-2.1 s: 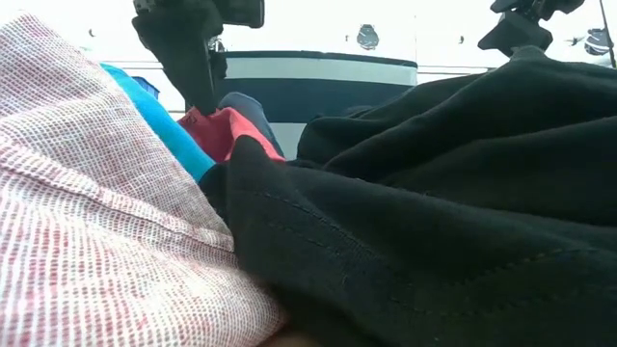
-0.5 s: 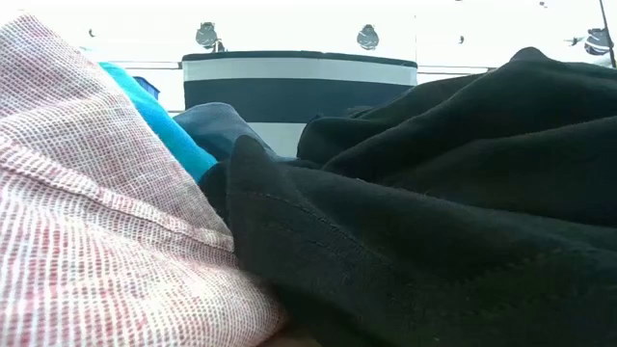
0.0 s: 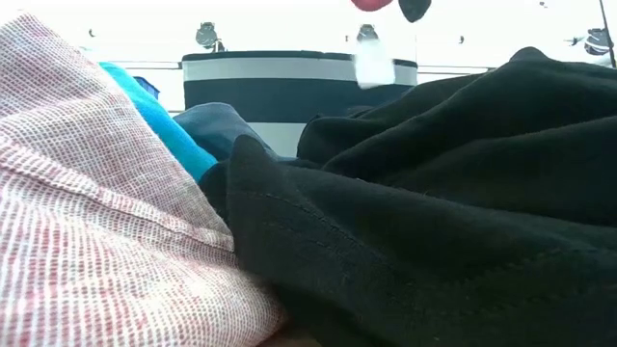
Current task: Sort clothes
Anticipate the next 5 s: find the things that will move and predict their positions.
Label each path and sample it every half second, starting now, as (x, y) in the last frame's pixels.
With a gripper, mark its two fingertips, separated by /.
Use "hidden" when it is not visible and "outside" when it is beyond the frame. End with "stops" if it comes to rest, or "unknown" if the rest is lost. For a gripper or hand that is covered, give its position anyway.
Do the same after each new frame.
red cloth: (371, 2) (368, 18) (375, 4) (349, 30) (327, 48) (320, 50) hidden hidden hidden hidden hidden
robot's left gripper: outside outside (282, 19)/(280, 12) outside (279, 11)/(280, 9) outside outside outside (273, 63)/(272, 59) (250, 125)/(251, 122) (249, 163)/(248, 161)
robot's right gripper: outside (361, 8)/(360, 10) outside outside (327, 57)/(327, 58) (331, 62)/(333, 66) (355, 26)/(357, 39) outside outside (448, 15)/(440, 41) (460, 71)/(460, 90)

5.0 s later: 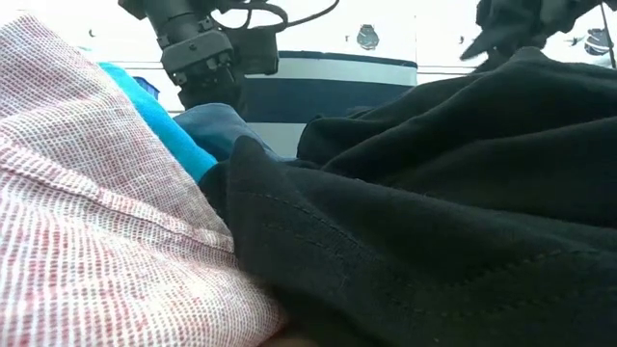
dark sock: hidden hidden hidden hidden hidden hidden (392, 36) (333, 35) hidden hidden hidden
robot's left gripper: (249, 163)/(248, 161) (263, 157)/(263, 154) (265, 155)/(265, 153) (265, 155)/(265, 153) (265, 155)/(265, 152) (283, 143)/(283, 140) (341, 81)/(342, 76) (334, 99)/(334, 94) (335, 93)/(335, 87) (335, 93)/(335, 88) (323, 106)/(323, 100)
robot's right gripper: (460, 71)/(460, 90) (482, 168)/(497, 173) (473, 205)/(489, 204) (478, 221)/(488, 219) (490, 193)/(490, 193) (463, 71)/(463, 71) (378, 2)/(378, 2) (326, 52)/(326, 52) (332, 80)/(336, 83) (356, 50)/(363, 57) (436, 69)/(446, 71)

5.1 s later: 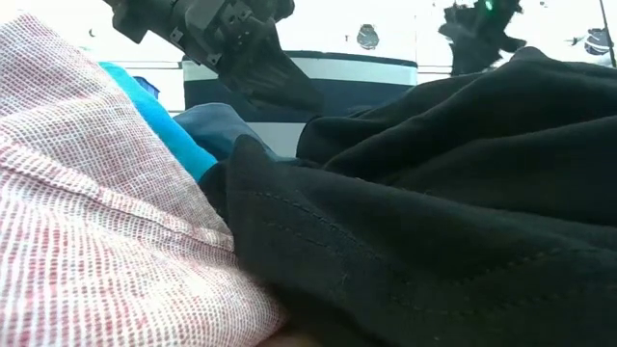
robot's right gripper: (450, 90)/(461, 91) (470, 157)/(480, 160) (467, 184)/(480, 187) (469, 216)/(480, 217) (487, 232)/(495, 232) (498, 221)/(498, 221) (444, 105)/(444, 105) (394, 47)/(394, 47) (342, 83)/(342, 83) (336, 90)/(338, 92) (333, 88)/(340, 93)

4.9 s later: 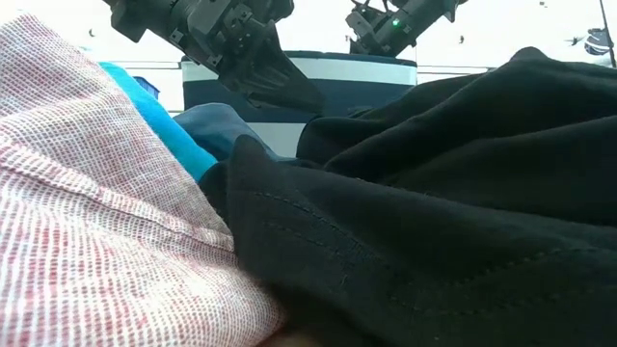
turquoise shirt: (159, 125) (159, 125) (159, 125) (159, 125) (159, 125) (159, 125) (159, 125) (159, 125) (172, 122) (222, 104) (231, 74)
grey-blue cloth: (222, 135) (222, 135) (222, 135) (222, 135) (222, 135) (222, 135) (223, 137) (224, 138) (228, 136) (248, 133) (264, 125)
robot's left gripper: (322, 105)/(322, 100) (322, 106)/(322, 101) (315, 110)/(315, 105) (240, 82)/(230, 70) (219, 105)/(211, 94) (247, 138)/(244, 135) (250, 165)/(245, 167) (253, 191)/(249, 196) (271, 164)/(271, 164) (313, 59)/(313, 59) outside
robot's right gripper: (334, 88)/(339, 93) (335, 67)/(342, 74) (393, 4)/(392, 21) (427, 34)/(416, 57) (428, 57)/(417, 78) (428, 58)/(417, 78) (428, 58)/(417, 78) (428, 57)/(417, 78) (427, 59)/(416, 79) (422, 91)/(413, 108) (403, 51)/(390, 73)

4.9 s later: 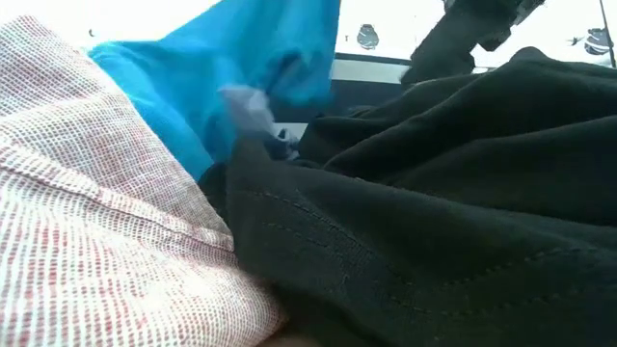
turquoise shirt: (224, 75) (259, 71) (284, 56) (285, 63) (333, 40) (395, 31) (390, 7) (348, 16) (308, 43) hidden hidden
grey-blue cloth: (258, 125) (289, 122) (297, 122) (301, 127) (303, 127) (295, 128) (292, 130) stops
robot's left gripper: outside outside outside outside outside outside (204, 12)/(198, 11) (216, 34)/(212, 25) stops
robot's right gripper: (411, 75)/(401, 93) outside outside outside outside outside outside outside (303, 41)/(303, 41) (327, 84)/(328, 84) (343, 94)/(349, 96)

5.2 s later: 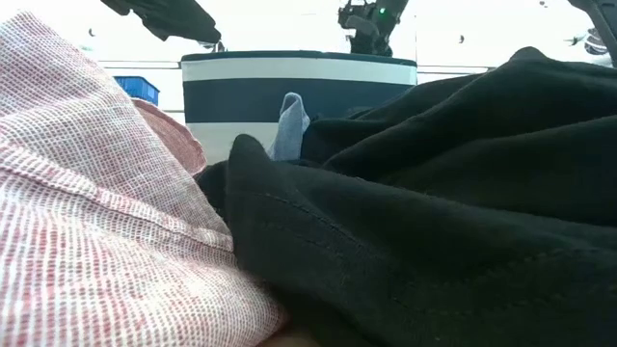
grey-blue cloth: (290, 131) (290, 131) (290, 131) (290, 131) (280, 138) (249, 162) (241, 171) (233, 180) (233, 180) (236, 185) hidden
black garment: (439, 207) (439, 207) (439, 207) (439, 207) (439, 207) (441, 206) (441, 215) (441, 224) stops
robot's left gripper: (219, 34)/(213, 23) (225, 111)/(213, 107) (233, 128)/(221, 124) (248, 80)/(236, 69) (244, 90)/(233, 80) (237, 101)/(225, 93) (241, 96)/(230, 89) (280, 122)/(282, 107) (301, 190)/(314, 174) (309, 223)/(323, 210) (310, 232)/(310, 232)
robot's right gripper: (346, 81)/(351, 84) outside/(372, 1) outside (383, 46)/(374, 65) (375, 163)/(372, 165) (493, 149)/(493, 149) (553, 118)/(553, 118) (516, 55)/(513, 74) (505, 29)/(497, 53) (509, 38)/(500, 58) (508, 36)/(499, 57)

